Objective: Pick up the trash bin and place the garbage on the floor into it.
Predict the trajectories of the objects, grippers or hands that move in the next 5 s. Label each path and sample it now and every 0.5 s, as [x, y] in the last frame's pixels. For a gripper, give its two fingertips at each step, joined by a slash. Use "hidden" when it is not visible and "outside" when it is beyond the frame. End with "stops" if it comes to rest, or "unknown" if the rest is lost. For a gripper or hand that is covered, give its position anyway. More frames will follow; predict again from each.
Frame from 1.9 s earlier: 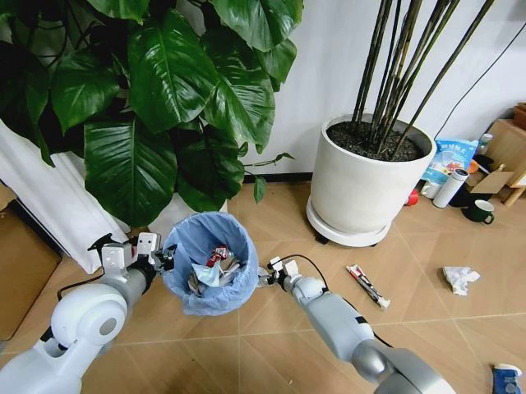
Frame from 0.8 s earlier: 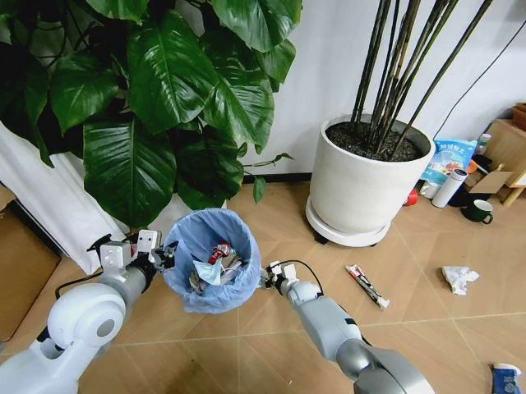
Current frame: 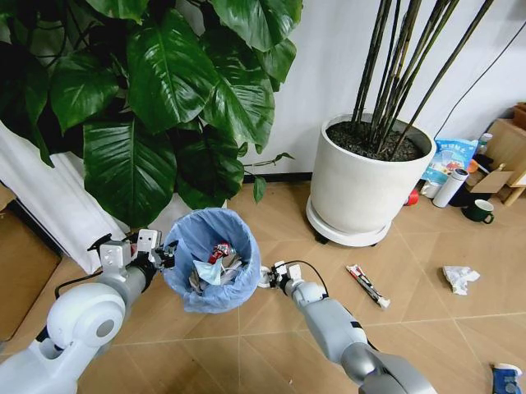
trash bin with blue liner: [212, 260] [214, 265] [215, 272] [217, 272] [216, 270] [216, 269] [216, 269] [215, 269] [215, 271] [215, 273] [217, 276]
white cup lid: [262, 277] [283, 240] [286, 202] [227, 219] [213, 243] [221, 257] [226, 264] [225, 264] [225, 266] [225, 268] [227, 270]
blue paper cup: [507, 382] [507, 382] [507, 382] hidden hidden hidden [507, 382] hidden [502, 383] [471, 383] [432, 384]
crumpled white tissue: [460, 279] [460, 279] [460, 279] [460, 279] [460, 279] [460, 279] [460, 279] [460, 279] [456, 279] [431, 278] [400, 279]
long red and black wrapper: [367, 286] [367, 286] [367, 286] hidden hidden hidden hidden [367, 286] [363, 286] [339, 286] [309, 288]
robot's left gripper: [176, 243]/[176, 243] [178, 248]/[178, 248] [180, 253]/[180, 253] [184, 256]/[184, 256] [182, 253]/[182, 253] [181, 252]/[182, 252] [181, 253]/[182, 253] [179, 253]/[179, 253] [180, 254]/[180, 254] [180, 257]/[180, 257] [181, 260]/[181, 260]
robot's right gripper: [269, 272]/[269, 272] [288, 241]/[288, 241] [299, 204]/[299, 204] [225, 218]/[224, 218] [221, 228]/[211, 238] [237, 211]/[214, 231] [305, 203]/[278, 216] [357, 233]/[328, 242] [367, 244]/[337, 251] [375, 243]/[345, 248] [378, 243]/[347, 249]

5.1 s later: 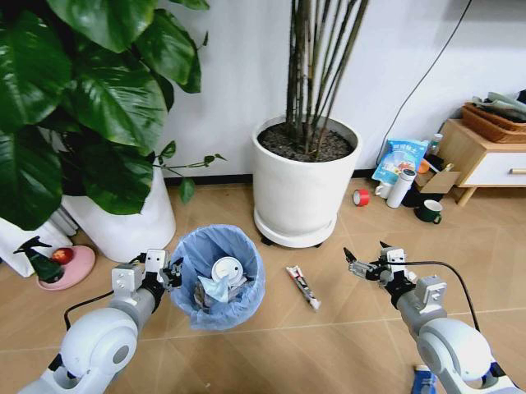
blue paper cup: [424, 384] [382, 386] [385, 386] [385, 385] [385, 385] [385, 385] [385, 385] [385, 384] [391, 359] [358, 293] [315, 218]
crumpled white tissue: [394, 279] [366, 281] stops
long red and black wrapper: [303, 288] [271, 289] stops
robot's right gripper: [378, 243]/[347, 249] [381, 243]/[351, 250] [405, 284]/[379, 300] [433, 362]/[406, 375] [419, 377]/[392, 387] [409, 379]/[379, 380] [397, 379]/[373, 378] [389, 374]/[379, 374] [391, 354]/[386, 354] [378, 248]/[372, 249] [308, 200]/[304, 202]

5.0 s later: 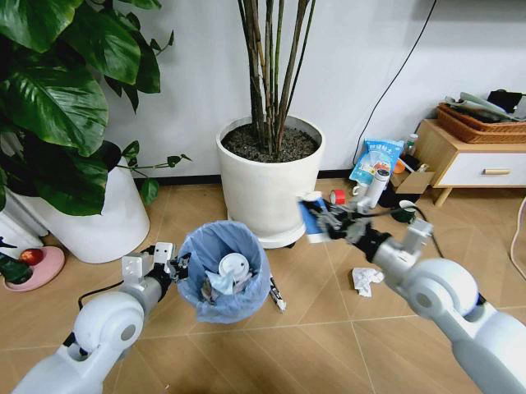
trash bin with blue liner: [224, 272] [231, 268] [230, 265] [225, 263] [223, 261] [222, 262] [222, 262] [222, 262] [223, 263] [224, 264] [224, 267]
blue paper cup: [315, 218] [249, 220] [229, 232] [221, 247] [216, 256] [215, 257] [215, 257] [215, 257] [216, 258] [216, 259] [216, 263]
crumpled white tissue: [367, 281] [367, 281] [367, 281] [367, 281] [367, 280] [366, 280] [365, 279] [364, 276] [366, 266] [356, 226] [284, 196]
robot's left gripper: [189, 256]/[189, 256] [198, 250]/[198, 250] [197, 248]/[197, 248] [195, 247]/[195, 247] [188, 245]/[188, 245] [186, 245]/[186, 245] [187, 247]/[188, 247] [188, 246]/[188, 246] [189, 247]/[189, 247] [189, 248]/[189, 248] [190, 251]/[190, 251]
robot's right gripper: [308, 200]/[304, 202] [244, 203]/[240, 206] [235, 215]/[222, 226] [253, 201]/[228, 220] [341, 209]/[316, 216] [375, 261]/[352, 262] [366, 277]/[344, 277] [359, 279]/[346, 278] [360, 269]/[360, 269] [349, 219]/[349, 219] [269, 200]/[269, 200]

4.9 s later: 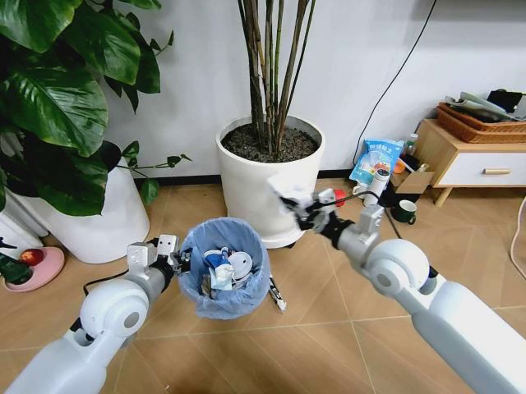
trash bin with blue liner: [224, 268] [222, 267] [220, 266] [219, 265] [215, 263] [211, 259] stops
blue paper cup: [217, 263] [214, 262] [211, 261] [210, 261] [207, 259] [203, 255] stops
crumpled white tissue: [290, 192] [261, 210] [233, 228] [227, 252] [226, 257] [222, 254] stops
long red and black wrapper: [272, 289] [272, 289] [272, 289] [272, 289] [272, 289] [272, 289] [272, 289] [273, 289] [274, 289] [280, 277] [287, 265]
robot's left gripper: [191, 251]/[191, 251] [186, 251]/[186, 251] [185, 248]/[185, 248] [185, 248]/[185, 248] [182, 247]/[182, 248] [174, 245]/[174, 245] [176, 242]/[176, 242] stops
robot's right gripper: [282, 198]/[282, 198] [219, 227]/[219, 227] [220, 237]/[210, 246] [230, 231]/[206, 254] [266, 204]/[240, 219] [315, 217]/[290, 226] [294, 278]/[273, 289] [288, 284]/[268, 292] [288, 288]/[270, 295] [285, 291]/[279, 294] [284, 284]/[284, 284]

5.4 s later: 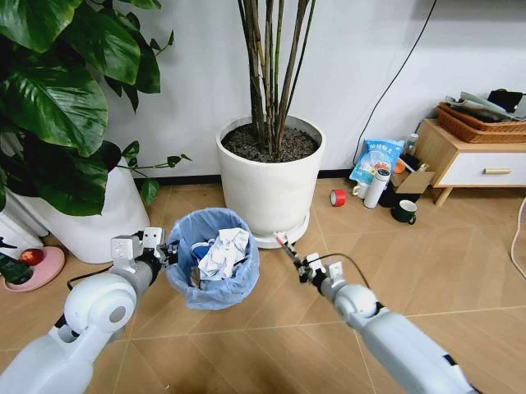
trash bin with blue liner: [213, 259] [216, 263] [221, 264] [222, 262] [220, 261] [214, 260] [205, 263] [191, 280] stops
blue paper cup: [205, 254] [208, 260] [213, 260] [214, 258] [212, 257] [206, 256] [197, 258] [185, 273] stops
crumpled white tissue: [224, 254] [227, 258] [231, 259] [232, 258] [229, 257] [224, 259] [217, 263] [203, 279] stops
long red and black wrapper: [293, 255] [285, 210] [236, 200] [212, 222] [212, 241] [207, 252] [200, 255] [186, 272] stops
robot's left gripper: [177, 243]/[178, 243] [180, 249]/[180, 249] [188, 249]/[188, 249] [188, 246]/[188, 246] [188, 245]/[188, 245] [177, 244]/[177, 244] [170, 248]/[170, 248] [154, 265]/[154, 265] stops
robot's right gripper: [294, 263]/[294, 263] [293, 217]/[293, 217] [231, 209]/[231, 209] [222, 240]/[218, 243] [235, 235]/[218, 249] [280, 199]/[252, 213] [348, 214]/[317, 223] [377, 233]/[341, 240] [376, 243]/[340, 250] stops

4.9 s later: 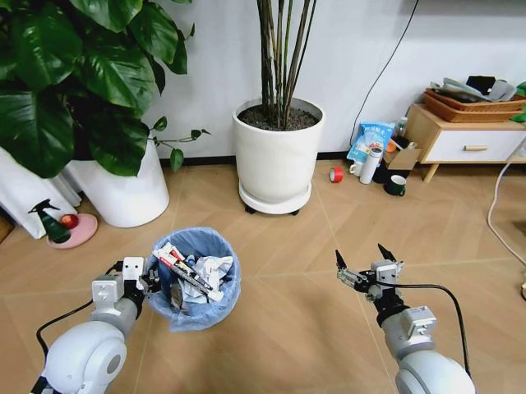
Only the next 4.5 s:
robot's left gripper: [157, 264]/[157, 264] [156, 265]/[156, 265] [155, 265]/[156, 265] [154, 264]/[154, 264] [154, 264]/[155, 264] [155, 265]/[155, 265] [156, 265]/[156, 265] [155, 265]/[155, 265] [156, 267]/[156, 267] [154, 275]/[154, 275]

